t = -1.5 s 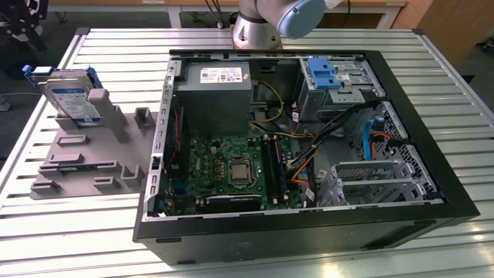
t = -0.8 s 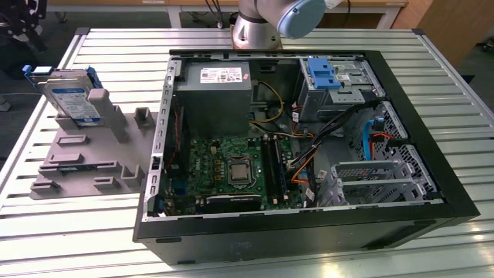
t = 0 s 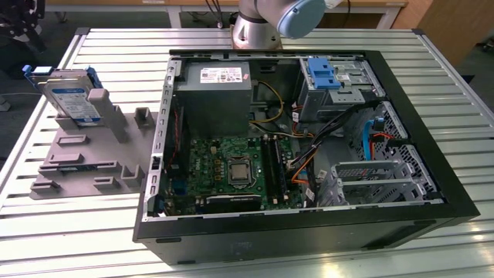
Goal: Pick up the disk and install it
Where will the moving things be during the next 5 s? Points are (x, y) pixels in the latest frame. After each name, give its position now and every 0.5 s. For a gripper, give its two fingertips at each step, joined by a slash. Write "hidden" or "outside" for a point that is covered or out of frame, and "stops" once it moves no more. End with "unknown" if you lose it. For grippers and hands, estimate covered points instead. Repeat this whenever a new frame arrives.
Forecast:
gripper: (42, 51)/(42, 51) (42, 51)/(42, 51) (42, 52)/(42, 52) (42, 52)/(42, 52) (42, 53)/(42, 53) (42, 53)/(42, 54) (42, 53)/(41, 54) (45, 49)/(38, 58) (47, 45)/(35, 60) (48, 42)/(32, 62) (47, 44)/(31, 65)

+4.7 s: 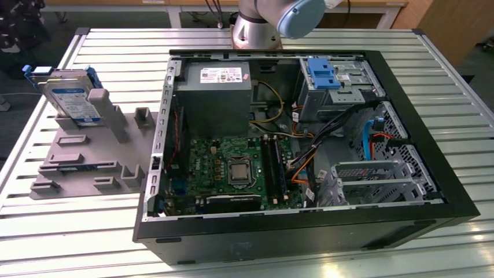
gripper: (47, 42)/(31, 63) (47, 46)/(32, 66) (48, 50)/(35, 70) (48, 50)/(35, 71) (48, 50)/(35, 71) (48, 50)/(35, 71) (48, 50)/(35, 71) (49, 53)/(37, 73) (52, 56)/(39, 76) stops

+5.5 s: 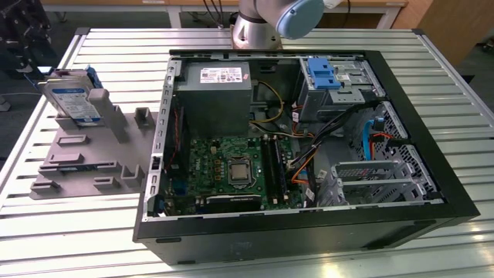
gripper: (53, 60)/(41, 80) (55, 63)/(44, 84) (57, 67)/(46, 87) (57, 68)/(46, 88) (57, 68)/(46, 88) (58, 68)/(46, 88) (58, 68)/(47, 88) (59, 69)/(48, 89) (60, 72)/(49, 92) (58, 76)/(49, 93) (58, 76)/(49, 93)

